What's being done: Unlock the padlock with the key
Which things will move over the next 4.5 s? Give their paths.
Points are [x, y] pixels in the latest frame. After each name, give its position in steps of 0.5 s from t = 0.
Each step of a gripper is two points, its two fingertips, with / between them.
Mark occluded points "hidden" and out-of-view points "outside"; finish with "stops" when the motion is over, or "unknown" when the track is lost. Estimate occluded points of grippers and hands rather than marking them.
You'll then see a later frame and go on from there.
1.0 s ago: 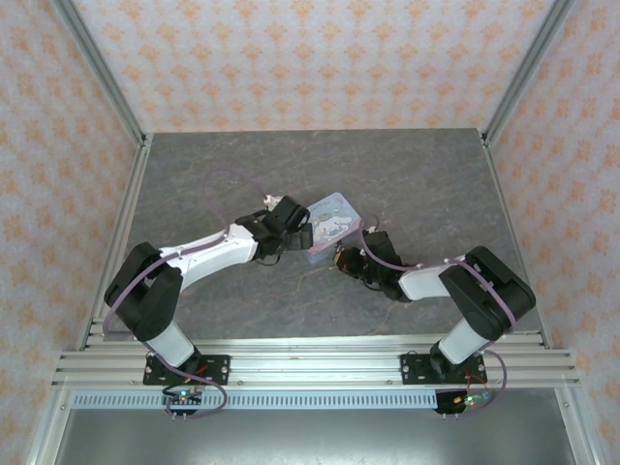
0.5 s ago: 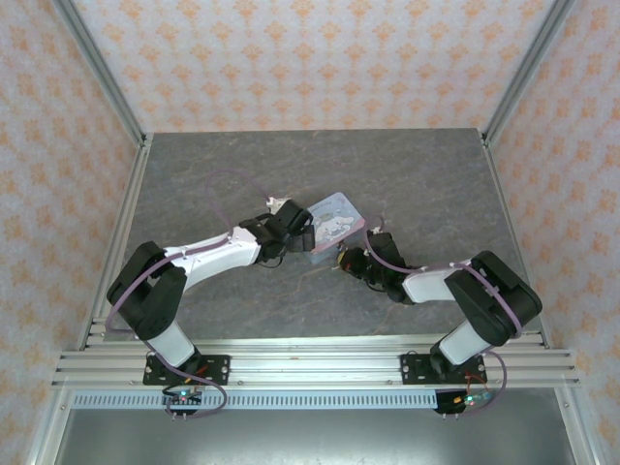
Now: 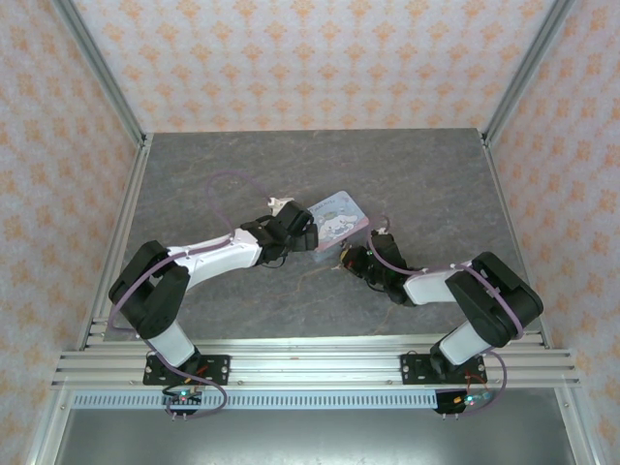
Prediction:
small blue padlock: [347, 249] [351, 247] [354, 245] hidden hidden [376, 276] stops
robot's left gripper: [275, 236]/[308, 234] [277, 236]/[310, 233] [277, 236]/[310, 233] [279, 234]/[312, 232] [277, 235]/[311, 233] [271, 229]/[306, 226] [239, 217]/[276, 212] [176, 198]/[215, 186] [171, 224]/[206, 217] [184, 220]/[218, 216]
robot's right gripper: [346, 256]/[346, 256] [348, 251]/[348, 251] [353, 248]/[353, 248] [360, 250]/[360, 250] [368, 271]/[368, 271] [374, 272]/[385, 286] [376, 238]/[394, 262] [400, 178]/[428, 199] [431, 185]/[464, 200] [431, 219]/[464, 230]

